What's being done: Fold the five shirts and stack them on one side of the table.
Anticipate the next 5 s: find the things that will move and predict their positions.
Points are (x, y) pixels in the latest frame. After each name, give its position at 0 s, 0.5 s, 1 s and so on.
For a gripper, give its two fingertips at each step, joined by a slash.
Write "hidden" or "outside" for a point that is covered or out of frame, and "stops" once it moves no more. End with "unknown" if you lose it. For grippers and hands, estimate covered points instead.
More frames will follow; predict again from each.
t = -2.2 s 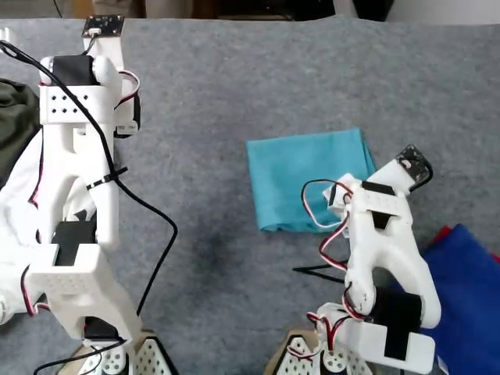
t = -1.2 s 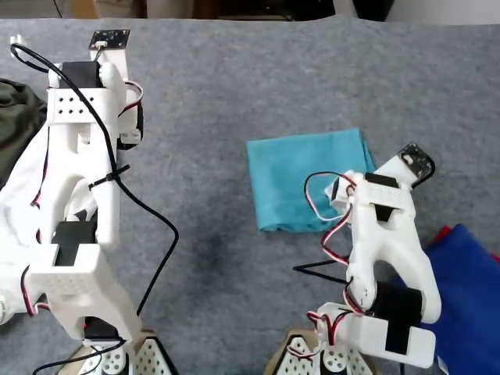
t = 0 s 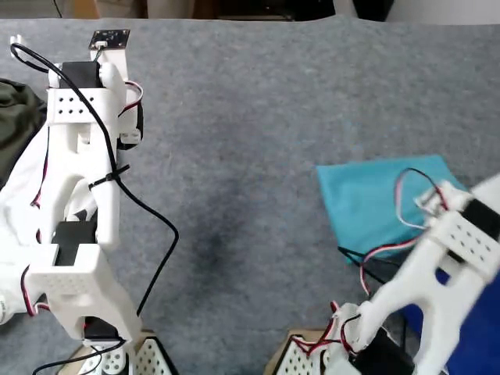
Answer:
folded teal shirt: (395, 205) (428, 222) (400, 192) (375, 178) (368, 190) (379, 201) (383, 204) stops
right gripper: (445, 215)/(449, 221) (488, 264)/(491, 271) (398, 182)/(403, 187) (345, 141)/(352, 144) (370, 165)/(376, 169) (412, 193)/(418, 198) (428, 209)/(433, 215) (432, 217)/(437, 223) (434, 215)/(441, 225) (431, 205)/(443, 218) (415, 197)/(430, 202)

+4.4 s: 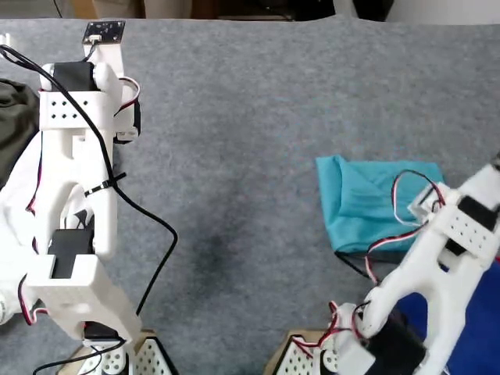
left gripper: (103, 151)/(111, 151) (105, 151)/(113, 151) (107, 150)/(115, 150) (109, 150)/(117, 150) (109, 150)/(117, 150) (107, 150)/(115, 150) (98, 151)/(106, 151) (98, 151)/(106, 151) (98, 151)/(106, 151) (93, 151)/(100, 151) (91, 151)/(99, 151)
right gripper: (434, 207)/(445, 221) (418, 198)/(433, 205) (402, 190)/(420, 189) (386, 181)/(407, 173) (377, 190)/(399, 176) (366, 190)/(387, 178) (368, 191)/(390, 180) (367, 192)/(390, 179) (379, 182)/(397, 166) (385, 181)/(400, 166) (390, 184)/(404, 171)

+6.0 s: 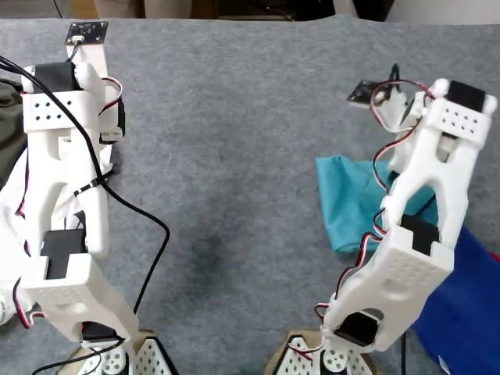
left gripper: (91, 151)/(99, 151) (91, 151)/(99, 151) (107, 149)/(115, 149) (126, 146)/(134, 146) (145, 143)/(153, 144) (297, 167)/(304, 170) (310, 184)/(318, 186) (303, 184)/(310, 186) (311, 176)/(319, 177) (319, 194)/(327, 195) (316, 196)/(323, 198)
right gripper: (415, 172)/(421, 168) (430, 158)/(436, 154) (437, 158)/(443, 155) (442, 163)/(449, 160) (448, 167)/(454, 164) (445, 191)/(452, 188) (448, 197)/(455, 196) (448, 195)/(455, 194) (445, 173)/(452, 170) (433, 168)/(440, 165) (450, 162)/(457, 160)

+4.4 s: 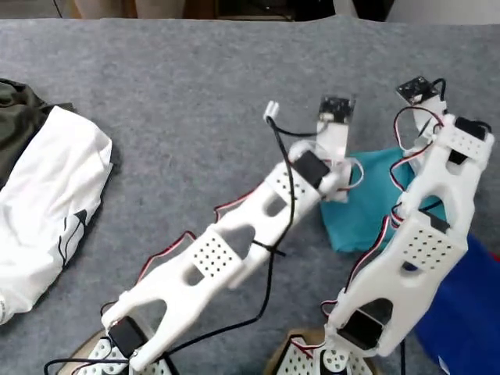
left gripper: (320, 194)/(327, 195) (316, 196)/(324, 197) (309, 187)/(316, 189) (300, 176)/(307, 178) (263, 158)/(271, 161) (204, 158)/(212, 160) (179, 163)/(186, 165) stops
right gripper: (430, 170)/(437, 166) (447, 164)/(454, 161) (449, 184)/(458, 184) (448, 210)/(460, 213) (437, 224)/(454, 233) (430, 221)/(443, 234) (425, 222)/(436, 238) (420, 227)/(431, 244) (422, 225)/(434, 241) (425, 217)/(435, 232) (421, 219)/(427, 228)

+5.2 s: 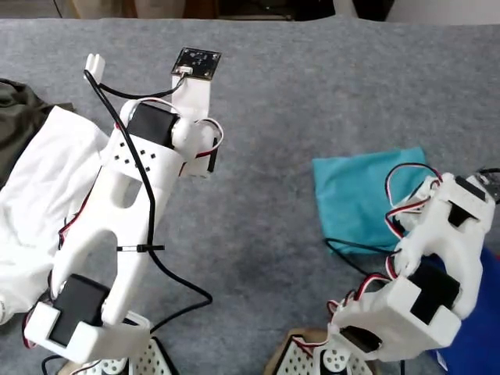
folded teal shirt: (380, 202) (388, 202) (396, 202) (421, 210) (471, 230) (473, 252) (474, 273) (476, 295) (484, 309) (476, 191) (451, 250)
right gripper: (420, 223)/(423, 229) (429, 220)/(432, 226) (438, 217)/(442, 223) (458, 223)/(462, 229) (493, 242)/(497, 248) (493, 276)/(496, 282) (494, 309)/(495, 316) (495, 342)/(495, 349) (495, 348)/(495, 355) (491, 205)/(496, 211) (491, 252)/(495, 259)

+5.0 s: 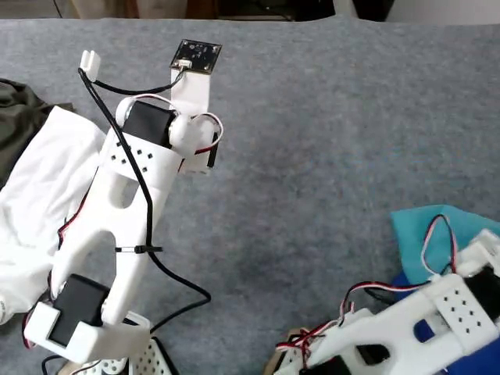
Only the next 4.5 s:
folded teal shirt: (451, 250) (455, 245) (444, 230) (412, 200) (339, 172) (279, 168) (309, 185) (312, 186) (315, 187) (318, 187)
left gripper: (177, 162)/(185, 164) (177, 162)/(185, 164) (173, 162)/(180, 163) (161, 159)/(169, 160) (125, 158)/(133, 158) (83, 160)/(90, 158) (94, 163)/(101, 162) (130, 171)/(139, 170) (185, 182)/(197, 182) (240, 194)/(255, 194)
right gripper: (491, 252)/(495, 259) (492, 239)/(496, 245) (476, 214)/(481, 220) (434, 171)/(441, 175) (368, 142)/(375, 143) (327, 151)/(335, 151) (356, 172)/(363, 173) (355, 172)/(362, 173) (362, 173)/(369, 174) (370, 173)/(377, 175)

